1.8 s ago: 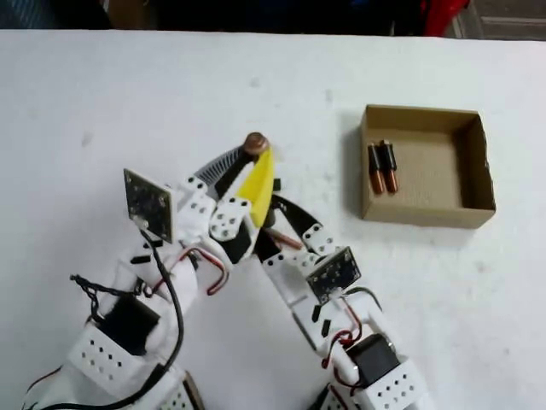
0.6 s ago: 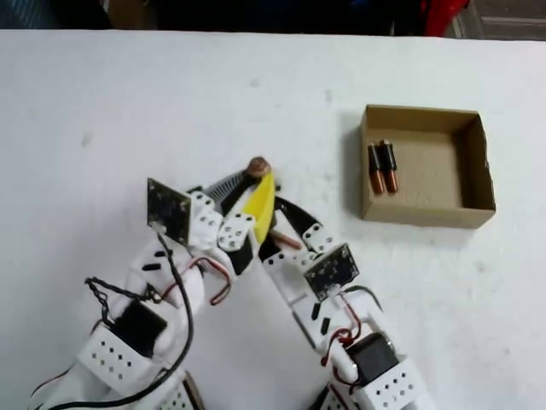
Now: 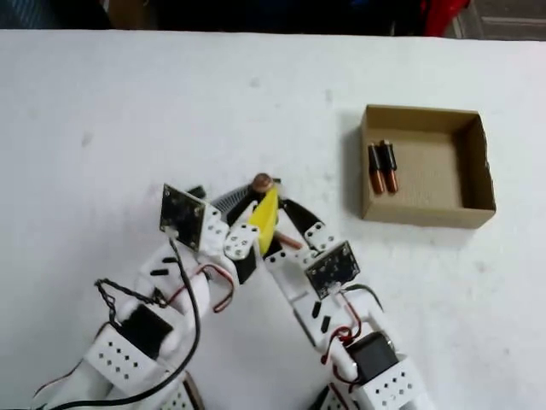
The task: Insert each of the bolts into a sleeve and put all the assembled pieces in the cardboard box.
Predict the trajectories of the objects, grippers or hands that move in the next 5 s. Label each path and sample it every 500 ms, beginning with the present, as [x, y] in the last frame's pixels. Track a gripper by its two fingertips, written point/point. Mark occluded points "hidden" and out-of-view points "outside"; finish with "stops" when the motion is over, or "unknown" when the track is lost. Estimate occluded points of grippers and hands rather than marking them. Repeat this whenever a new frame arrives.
copper bolt: [270, 200] [275, 203] [276, 204] [287, 208] [287, 208] [319, 208] [351, 206] [385, 185] [391, 163] hidden hidden
black sleeve: [271, 205] [275, 202] [275, 202] [286, 205] [286, 205] [319, 207] [352, 207] [385, 186] [391, 162] hidden hidden
left gripper: [255, 184]/[276, 186] [250, 175]/[283, 184] [235, 162]/[282, 175] [195, 150]/[247, 160] [123, 184]/[129, 184] [132, 209]/[138, 209] [143, 236]/[149, 235] [156, 263]/[164, 263] [157, 272]/[165, 272] stops
right gripper: [261, 204]/[280, 199] [265, 200]/[286, 194] [264, 199]/[285, 193] [272, 197]/[293, 188] [272, 197]/[293, 188] [306, 198]/[327, 191] [339, 199]/[361, 193] [372, 182]/[395, 178] [383, 160]/[403, 157] [393, 159]/[411, 158] [397, 160]/[415, 160]

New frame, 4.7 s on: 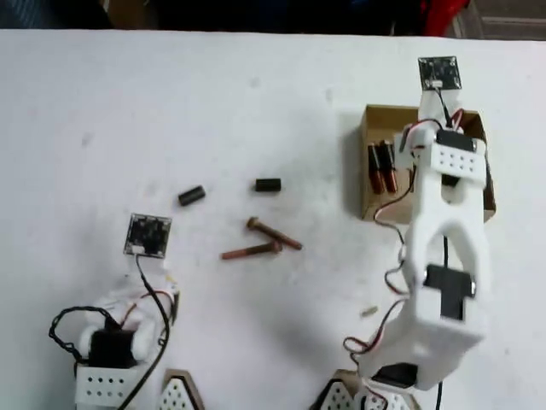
right gripper: [398, 159]/[415, 159] [396, 160]/[415, 160] [395, 162]/[416, 162] [395, 152]/[419, 153] [360, 155]/[378, 145] [321, 168]/[334, 148] [282, 191]/[288, 166] [269, 193]/[273, 168] [267, 195]/[270, 173] [267, 192]/[270, 177] [276, 183]/[282, 169]

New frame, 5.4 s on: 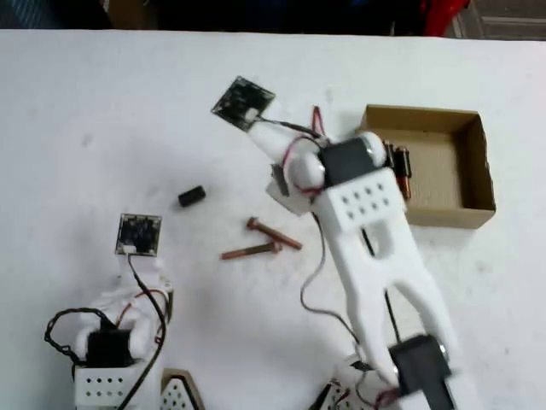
left gripper: [153, 272]/[160, 273] [153, 272]/[160, 273] [153, 272]/[160, 273] [153, 272]/[160, 273] [152, 271]/[160, 272] [151, 262]/[159, 264] [151, 238]/[158, 241] [147, 219]/[154, 222] [183, 222]/[190, 228] [215, 235]/[222, 255] [234, 219]/[241, 244]
right gripper: [291, 177]/[300, 164] [323, 180]/[343, 167] [344, 227]/[361, 215] [340, 231]/[358, 221] [335, 231]/[354, 223] [328, 225]/[348, 219] [325, 228]/[345, 222] stops

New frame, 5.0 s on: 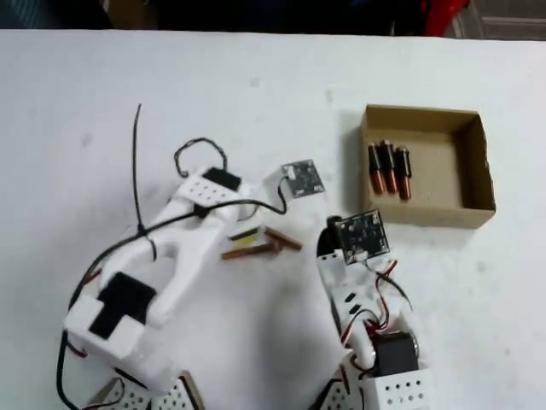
black sleeve: [335, 228] [335, 228] [335, 228] [335, 228] [335, 228] [335, 228] [335, 228] [327, 230] [288, 233] [260, 228] [250, 215]
copper bolt: [252, 250] [252, 250] [252, 250] hidden hidden hidden hidden hidden hidden [216, 132] [214, 124]
left gripper: [234, 219]/[241, 244] [247, 223]/[253, 249] [251, 234]/[256, 258] [253, 239]/[258, 262] [255, 240]/[261, 261] [257, 242]/[262, 257] [249, 230]/[254, 242] [231, 206]/[239, 216] [207, 171]/[220, 179] [206, 133]/[224, 138] [205, 115]/[227, 118]
right gripper: [325, 230]/[345, 223] [325, 230]/[345, 223] [325, 230]/[345, 223] [325, 230]/[345, 223] [325, 230]/[345, 223] [325, 230]/[345, 223] [324, 230]/[344, 223] [316, 231]/[336, 224] [278, 236]/[296, 225] [249, 230]/[267, 217] [239, 217]/[259, 204]

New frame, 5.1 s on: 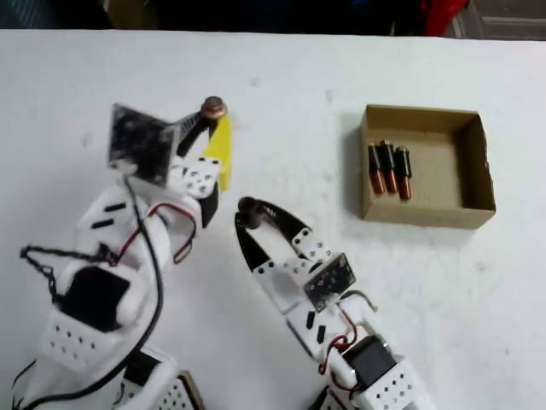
black sleeve: [249, 213] [258, 208] [258, 208] [258, 209] [258, 211] [257, 211] [259, 211] [264, 211] [286, 208] [320, 204] [368, 191]
copper bolt: [213, 122] [245, 145] [244, 155] [248, 172] [253, 188] [256, 199] [259, 203] [264, 205] [286, 203] [320, 199] [369, 186]
left gripper: [204, 113]/[227, 115] [235, 136]/[258, 138] [233, 147]/[257, 149] [238, 163]/[260, 165] [242, 178]/[264, 181] [246, 181]/[285, 196] [220, 171]/[258, 187] [175, 158]/[190, 163] [145, 165]/[151, 166] [125, 186]/[131, 187] [147, 225]/[154, 225]
right gripper: [238, 214]/[258, 202] [249, 208]/[265, 196] [249, 208]/[265, 196] [248, 209]/[266, 197] [248, 210]/[267, 199] [247, 210]/[267, 199] [249, 209]/[270, 199] [252, 208]/[274, 198] [274, 204]/[296, 196] [308, 197]/[331, 191] [354, 183]/[380, 181]

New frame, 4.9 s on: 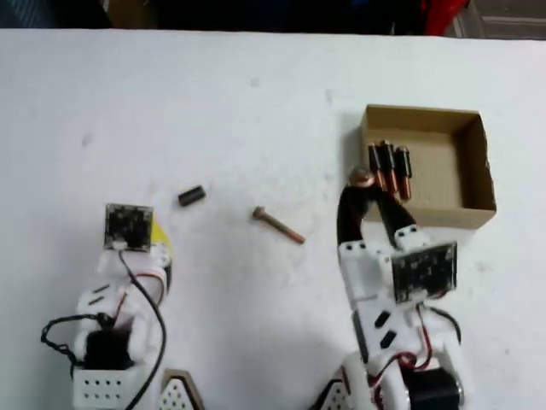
black sleeve: [361, 198] [394, 163] hidden hidden hidden hidden hidden hidden [415, 161] stops
copper bolt: [362, 191] [396, 164] hidden hidden hidden hidden hidden hidden [415, 168] stops
left gripper: [144, 218]/[151, 218] [157, 253]/[165, 254] [159, 264]/[167, 265] [159, 269]/[167, 270] [159, 272]/[166, 273] [159, 272]/[166, 273] [159, 272]/[166, 273] [148, 273]/[156, 273] [136, 273]/[143, 272] stops
right gripper: [347, 189]/[374, 187] [383, 158]/[406, 156] [396, 155]/[417, 153] [404, 159]/[423, 158] [410, 162]/[427, 162] [405, 163]/[426, 160] [399, 148]/[422, 144] [332, 140]/[350, 124] [258, 162]/[271, 142] [218, 205]/[222, 179] [204, 211]/[202, 185]

